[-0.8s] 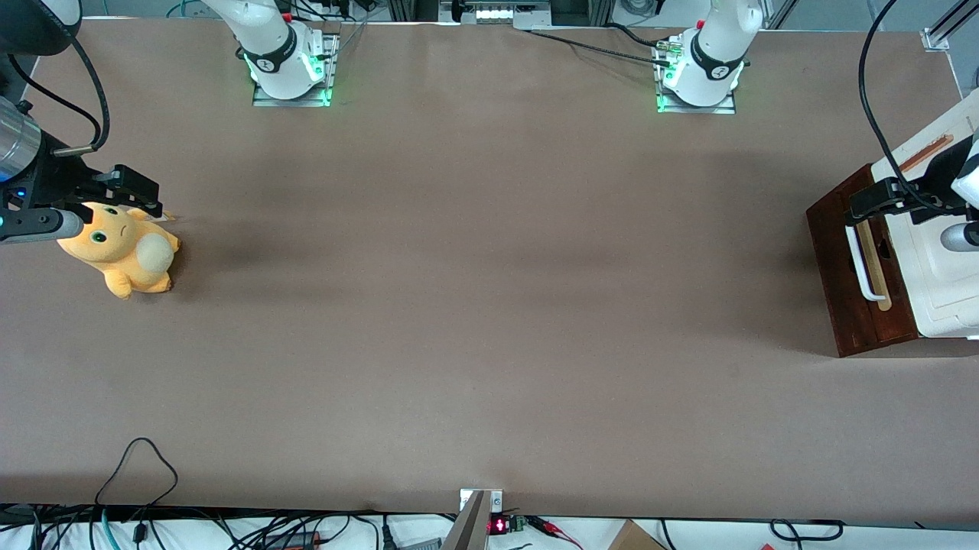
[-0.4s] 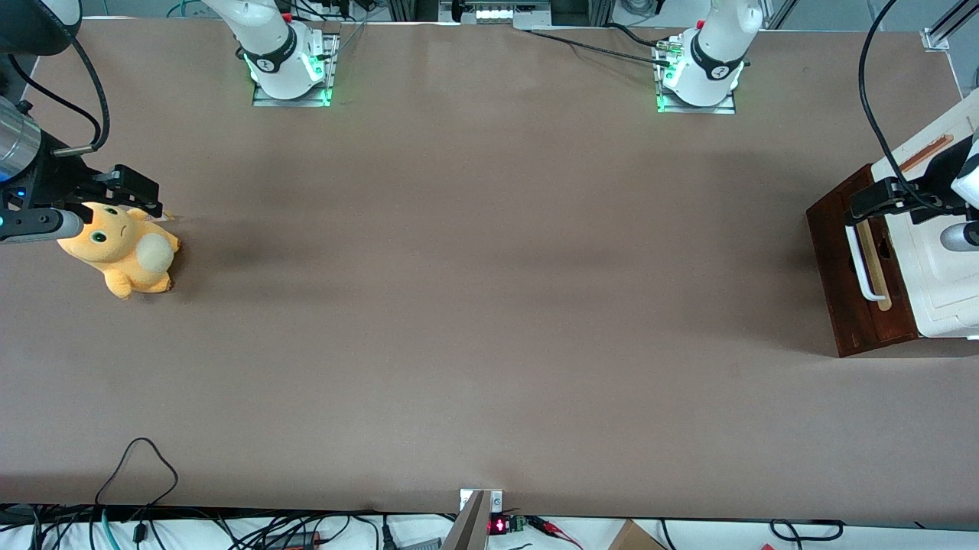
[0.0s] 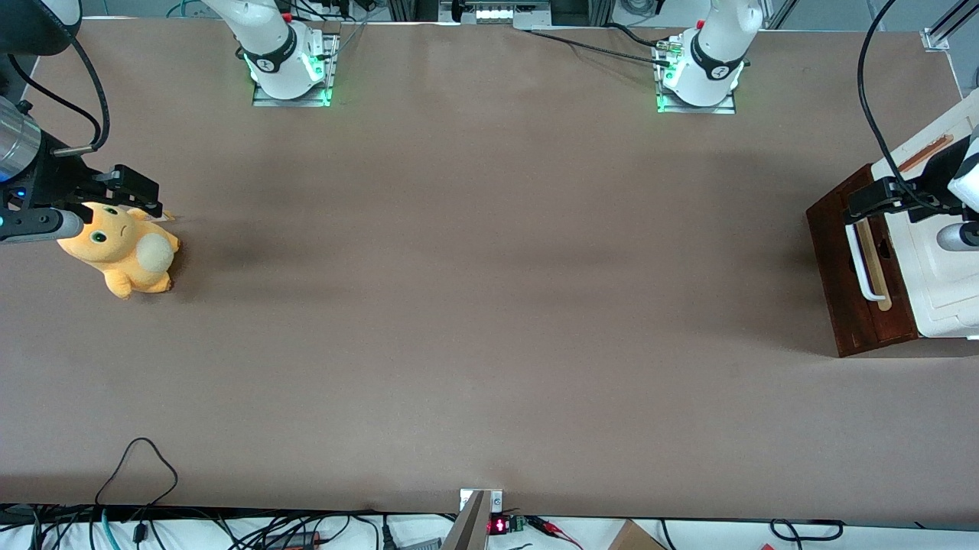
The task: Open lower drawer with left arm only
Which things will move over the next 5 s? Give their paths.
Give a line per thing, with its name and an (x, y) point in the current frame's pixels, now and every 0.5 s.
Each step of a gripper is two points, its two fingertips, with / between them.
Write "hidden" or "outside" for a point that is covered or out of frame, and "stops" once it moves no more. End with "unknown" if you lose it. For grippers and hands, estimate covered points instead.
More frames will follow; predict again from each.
gripper: (847, 219)/(909, 217) (840, 214)/(903, 220) (842, 218)/(907, 220) (826, 228)/(897, 219) (810, 243)/(863, 229) (815, 257)/(856, 249) (837, 266)/(875, 260) (849, 261)/(878, 254) (855, 257)/(878, 251) (861, 257)/(880, 252) (866, 256)/(880, 252)

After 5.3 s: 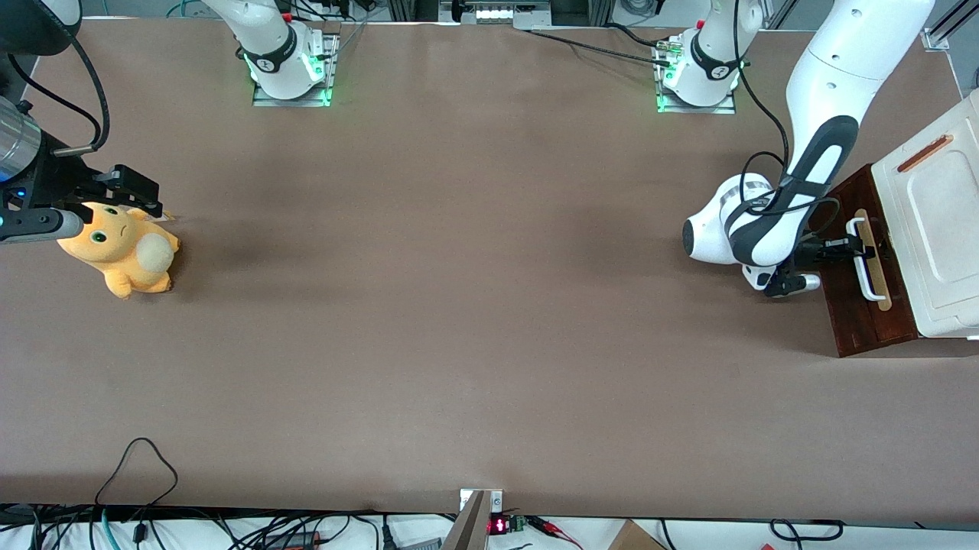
dark wooden drawer with white handle: (883, 260) (879, 260) (865, 261) (850, 261) stops
gripper: (869, 255)/(877, 253) (867, 256)/(874, 254) (840, 260)/(846, 258) (813, 262)/(820, 260) (793, 270)/(808, 265) (765, 269)/(805, 253) (767, 260)/(829, 249) (810, 227)/(873, 225) (823, 213)/(886, 215) stops

